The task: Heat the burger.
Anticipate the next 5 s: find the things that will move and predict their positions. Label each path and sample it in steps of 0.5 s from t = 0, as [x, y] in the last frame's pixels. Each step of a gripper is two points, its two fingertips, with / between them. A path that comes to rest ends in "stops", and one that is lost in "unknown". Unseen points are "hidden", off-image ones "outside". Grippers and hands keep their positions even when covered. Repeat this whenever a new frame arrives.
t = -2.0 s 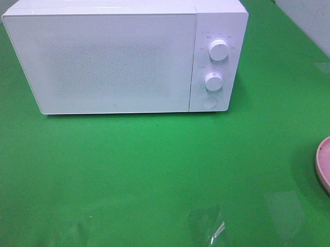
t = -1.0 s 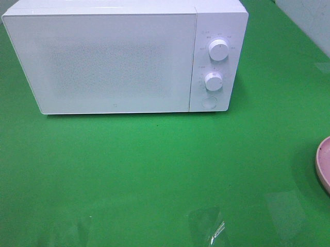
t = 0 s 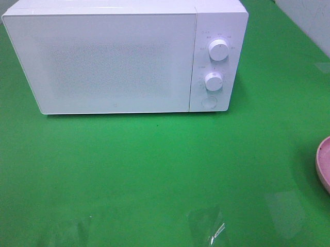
black robot gripper: outside [315, 62]/[319, 62] [278, 65]/[282, 65] [236, 79]/[239, 79] [218, 97]/[221, 97] [228, 95]/[230, 98] [227, 105]/[227, 109] [228, 115]/[228, 119] [213, 113]/[213, 116] [209, 104]/[209, 107] [209, 101]/[209, 104]

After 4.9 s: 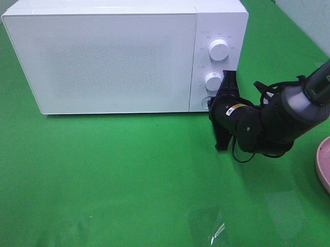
white microwave door: [106, 66] [106, 66] [106, 66] [100, 78] [77, 104] [62, 114] stops
black robot gripper: [209, 101]/[209, 104] [208, 100]/[208, 103] [207, 99]/[207, 102] [206, 99]/[206, 103] [205, 100]/[205, 103] [206, 100]/[206, 103] [208, 102]/[209, 104] [210, 103]/[211, 106] [217, 112]/[219, 114] [241, 144]/[243, 145] [260, 174]/[311, 154]

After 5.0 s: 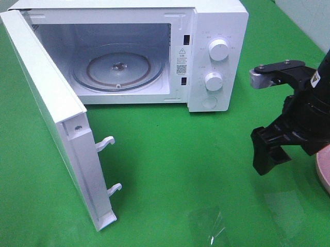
black robot gripper: [260, 174]/[311, 154] [292, 167]/[329, 148] [300, 176]/[329, 156] [300, 183]/[329, 164] [301, 191]/[329, 172] [308, 191]/[329, 177] [318, 189]/[329, 181] [324, 188]/[329, 183] [329, 187]/[329, 184] [329, 184]/[329, 180] [329, 180]/[329, 175]

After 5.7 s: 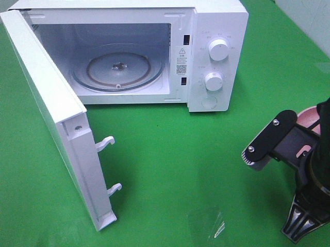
pink plate: [329, 140] [307, 139] [292, 127] [272, 126] [250, 130] [227, 134] [206, 140] [199, 140] [192, 133] [183, 145] [188, 138]
burger with lettuce and cheese: hidden [311, 124] [299, 111] [273, 108] [245, 108] [217, 109] [193, 115] [184, 116] [176, 111] [164, 125] [168, 118]
black robot gripper: [329, 174]/[329, 169] [312, 174]/[312, 167] [300, 162]/[301, 155] [282, 163]/[282, 156] [262, 168]/[262, 161] [242, 173]/[241, 166] [227, 180]/[226, 173] [224, 179]/[223, 172] [223, 168]/[221, 161] [218, 180]/[217, 173] [226, 168]/[224, 161]

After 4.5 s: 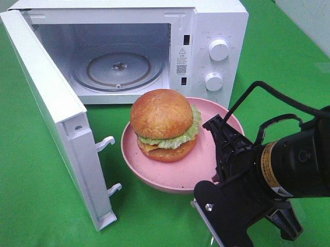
pink plate: [183, 145] [188, 138] [177, 135] [168, 126] [162, 124] [157, 116] [146, 106] [135, 97] [126, 93] [119, 86] [113, 78]
burger with lettuce and cheese: [164, 125] [168, 118] [160, 115] [154, 104] [149, 102] [144, 95] [135, 86] [125, 77] [118, 74] [113, 67] [109, 59]
black robot gripper: [218, 180]/[217, 173] [226, 168]/[224, 161] [220, 162]/[219, 155] [214, 151]/[213, 144] [210, 148]/[209, 141] [203, 136]/[202, 129] [190, 125]/[189, 118] [175, 115]/[174, 109] [163, 110]/[162, 104] [152, 102]/[151, 97] [143, 94]/[142, 89]

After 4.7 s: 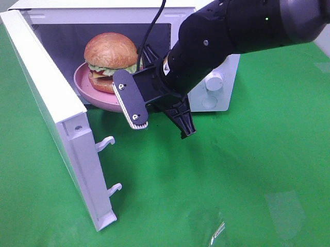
pink plate: [117, 82] [111, 75] [107, 69] [111, 64] [114, 60] [114, 64] [114, 66] stops
burger with lettuce and cheese: [112, 63] [107, 57] [104, 52] [104, 49] [105, 46] [104, 49] stops
black robot gripper: [148, 98]/[147, 93] [139, 92]/[138, 86] [131, 86]/[130, 81] [129, 81]/[128, 76] [127, 77]/[127, 72] [126, 81]/[126, 75] [125, 85]/[125, 73] [126, 87]/[124, 72] [127, 87]/[125, 72] [132, 96]/[130, 80] [138, 107]/[136, 89]

